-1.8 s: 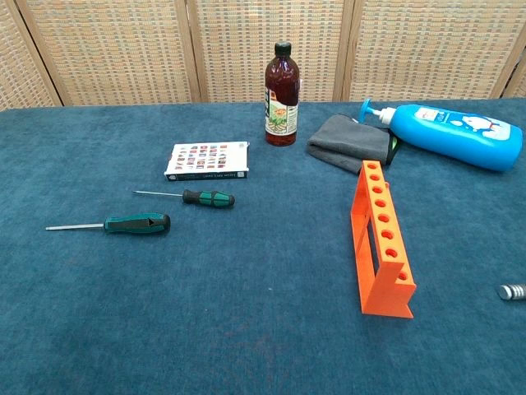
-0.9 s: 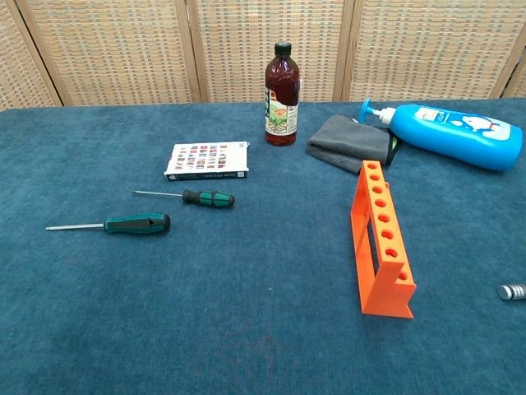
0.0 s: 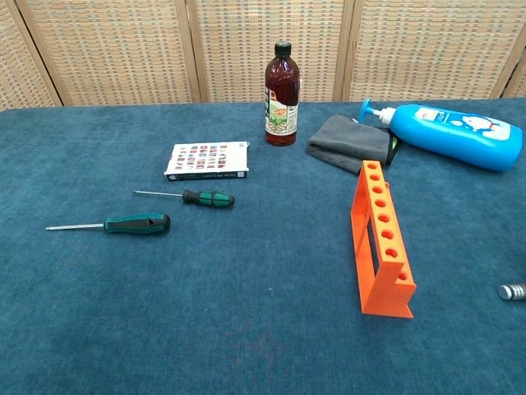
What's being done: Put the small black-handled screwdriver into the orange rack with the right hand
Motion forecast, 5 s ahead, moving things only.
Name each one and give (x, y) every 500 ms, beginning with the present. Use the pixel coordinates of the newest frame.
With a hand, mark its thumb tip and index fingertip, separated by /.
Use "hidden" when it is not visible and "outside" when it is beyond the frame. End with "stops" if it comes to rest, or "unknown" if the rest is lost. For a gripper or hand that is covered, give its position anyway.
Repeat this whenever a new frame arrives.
small black-handled screwdriver: (513, 292) (513, 292) (513, 292) (513, 292) (513, 292) (513, 292) (512, 291) (511, 289) (511, 292) (513, 251) (519, 197)
right robot hand: outside (524, 276)/(518, 233) (524, 289)/(514, 251) (524, 300)/(512, 266) (524, 306)/(512, 273) (524, 306)/(516, 275) (524, 301)/(519, 276) (523, 298)/(517, 279) (522, 301)/(515, 281) (521, 263)/(514, 241) outside

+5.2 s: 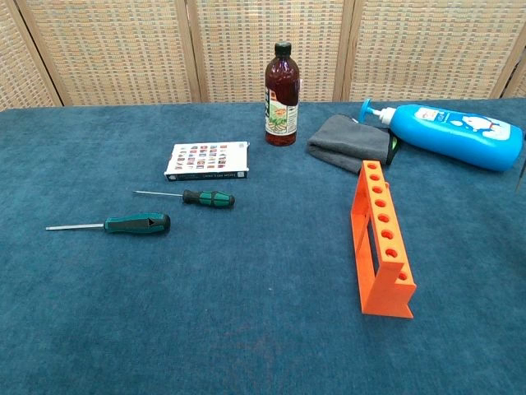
small black-handled screwdriver: (522, 174) (519, 123) (495, 73) (488, 69) (465, 76) (433, 83) (413, 105) (408, 111) (408, 114) (414, 114) (413, 122)
right robot hand: outside outside (524, 12)/(524, 0) (523, 15)/(524, 2) (492, 28)/(512, 11) (452, 38)/(475, 22) (426, 69)/(448, 53) (418, 78)/(440, 62) (417, 81)/(440, 65) (424, 81)/(445, 65) (423, 89)/(444, 74)

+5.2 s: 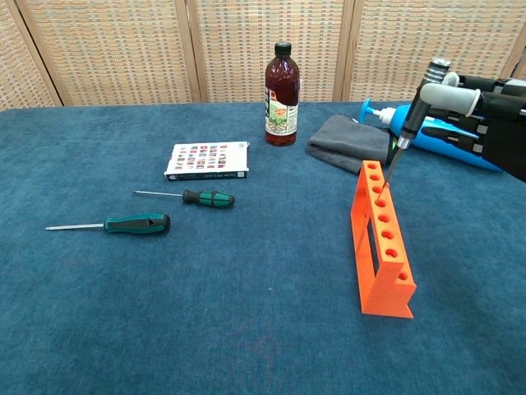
small black-handled screwdriver: (413, 126) (412, 148) (403, 160) (408, 157) (414, 155) (407, 167) (400, 176) (397, 182) (395, 186) (394, 189) (393, 189)
right robot hand: (422, 94)/(442, 79) (424, 118)/(443, 103) (419, 135)/(438, 119) (422, 130)/(441, 113) (425, 126)/(445, 107) (419, 141)/(439, 121) (412, 153)/(431, 131) (409, 160)/(427, 138) (406, 165)/(425, 143) (405, 169)/(424, 148) (403, 168)/(422, 147)

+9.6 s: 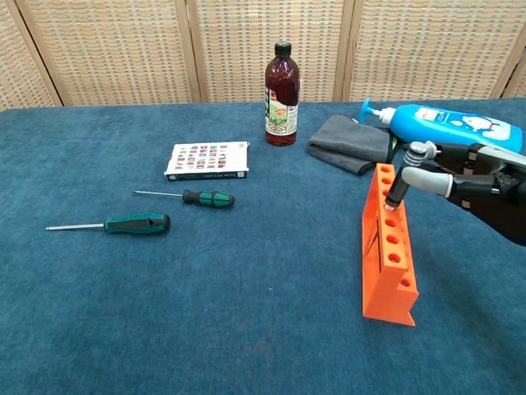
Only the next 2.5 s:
right robot hand: (404, 174)/(422, 150) (400, 182)/(417, 156) (399, 184)/(415, 156) (402, 186)/(407, 153) (447, 182)/(436, 135) (505, 173)/(495, 117)

